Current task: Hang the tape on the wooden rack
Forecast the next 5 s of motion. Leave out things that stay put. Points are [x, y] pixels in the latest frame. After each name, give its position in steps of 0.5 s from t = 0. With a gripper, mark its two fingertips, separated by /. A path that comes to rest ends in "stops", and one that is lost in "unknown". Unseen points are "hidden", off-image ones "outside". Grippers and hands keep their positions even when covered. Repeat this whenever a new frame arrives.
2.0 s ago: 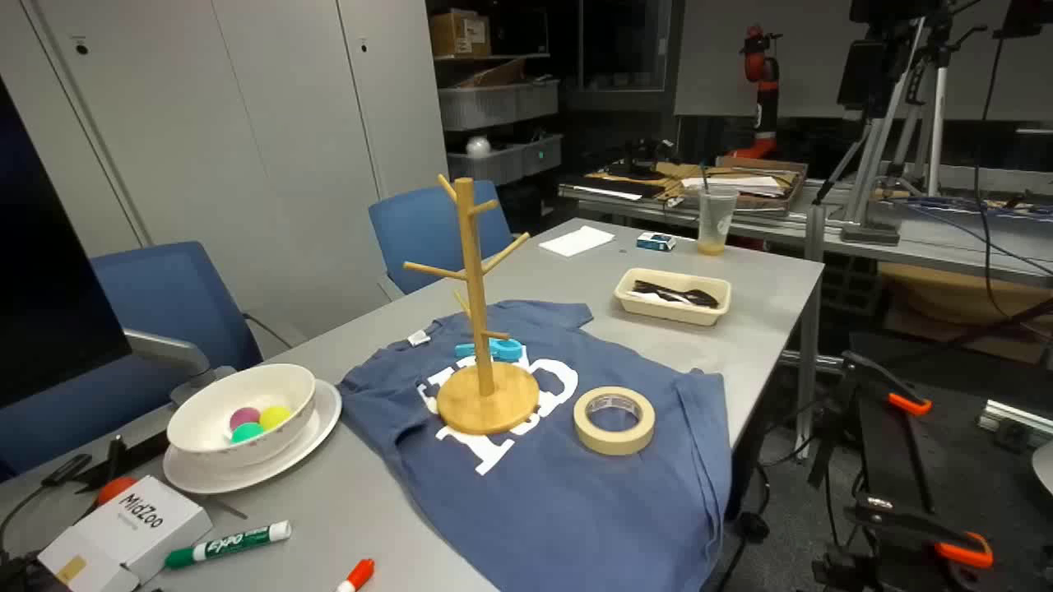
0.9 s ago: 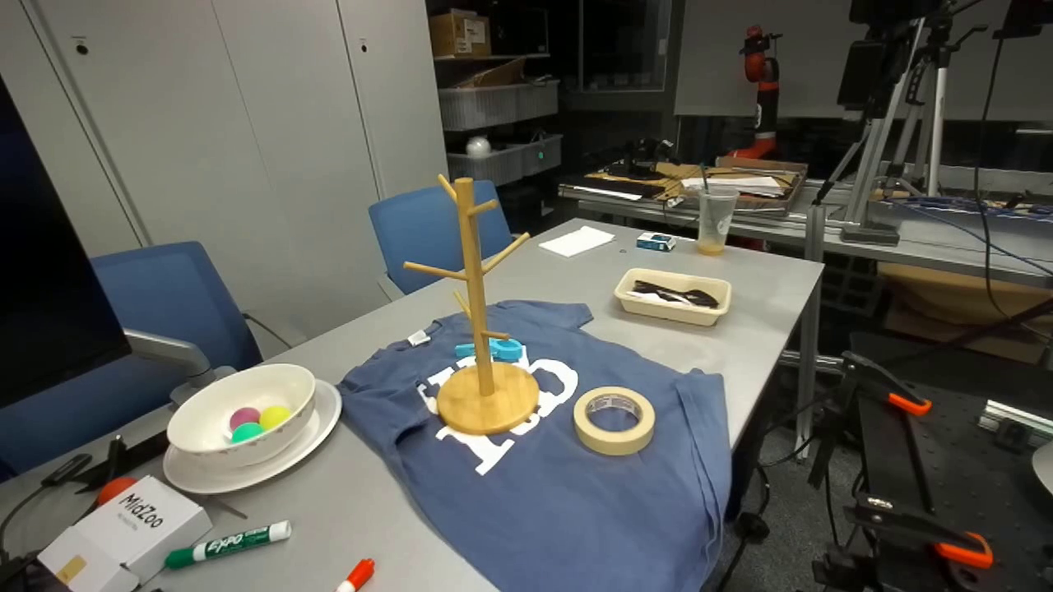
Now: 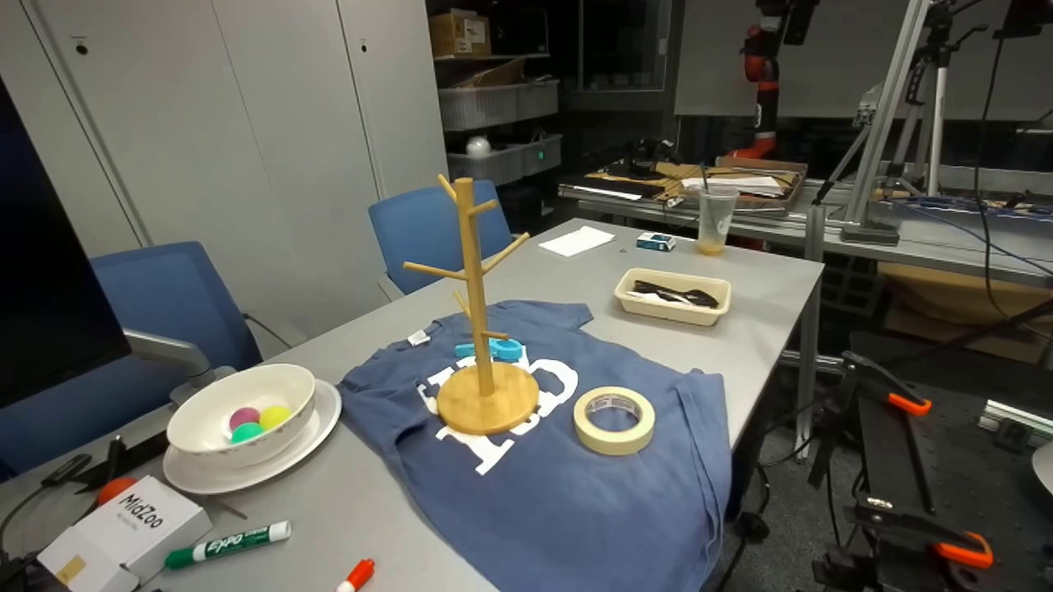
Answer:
gripper: [793, 41]/[767, 54] [779, 106]/[756, 124] [763, 182]/[743, 203] [756, 184]/[735, 204] [715, 232]/[687, 256] [705, 288]/[676, 316] [704, 297]/[675, 326] [680, 335]/[651, 365] [655, 366]/[625, 397] [654, 371]/[625, 403] [656, 379]/[627, 411]

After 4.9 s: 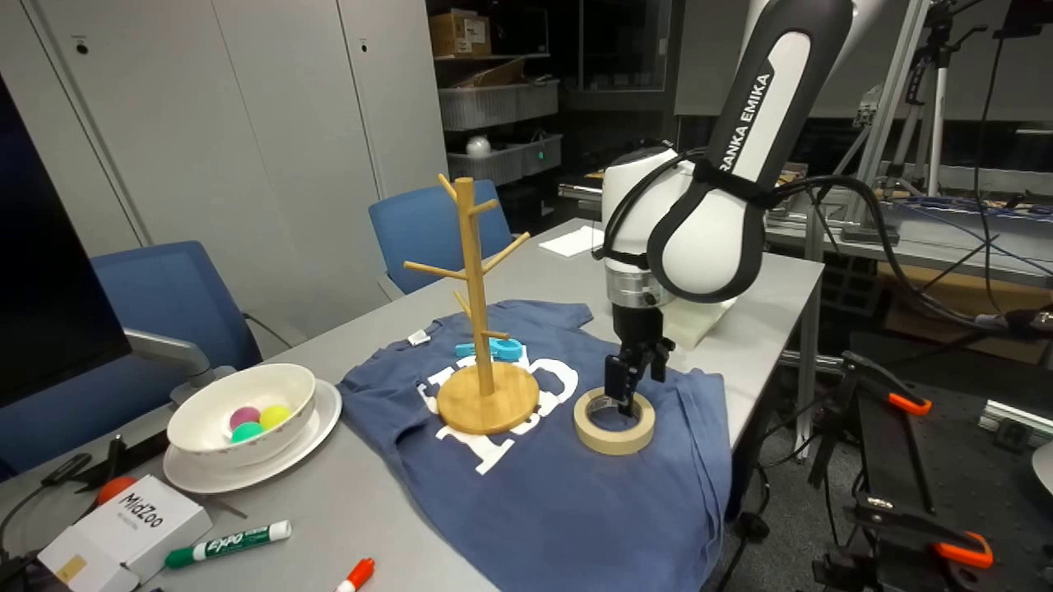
roll of beige masking tape: [614, 421] [614, 421] [615, 394] [617, 365] [618, 338] [611, 319] [604, 299] [573, 241] [553, 209] [539, 198] [531, 206]
gripper: [657, 379]/[628, 411] [647, 391]/[628, 412] [644, 399]/[636, 407] [657, 375]/[649, 382] [640, 321]/[632, 327] [641, 314]/[632, 320] [629, 290]/[620, 295] [598, 236]/[588, 237] [583, 215]/[572, 215] [570, 206]/[559, 205] [564, 218]/[552, 216]

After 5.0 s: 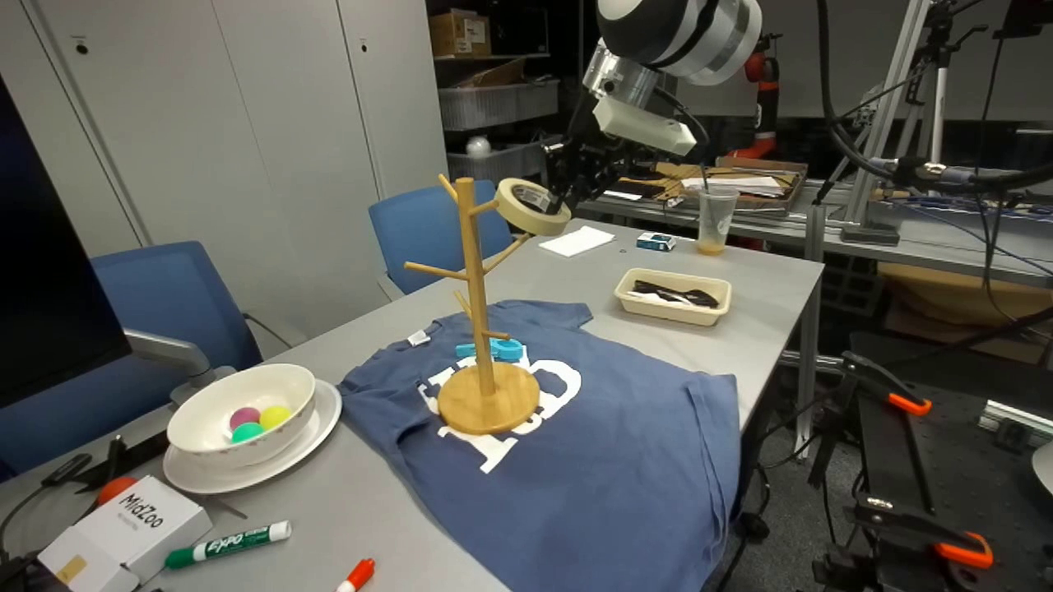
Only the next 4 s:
roll of beige masking tape: [531, 206] [516, 232] [500, 258] [494, 281] stops
gripper: [564, 218]/[552, 216] [569, 243]/[558, 241] [564, 261]/[552, 260] [574, 267]/[542, 265] [592, 254]/[547, 254] [603, 223]/[559, 224] [602, 184]/[558, 181] [600, 166]/[558, 162] [610, 155]/[569, 149]

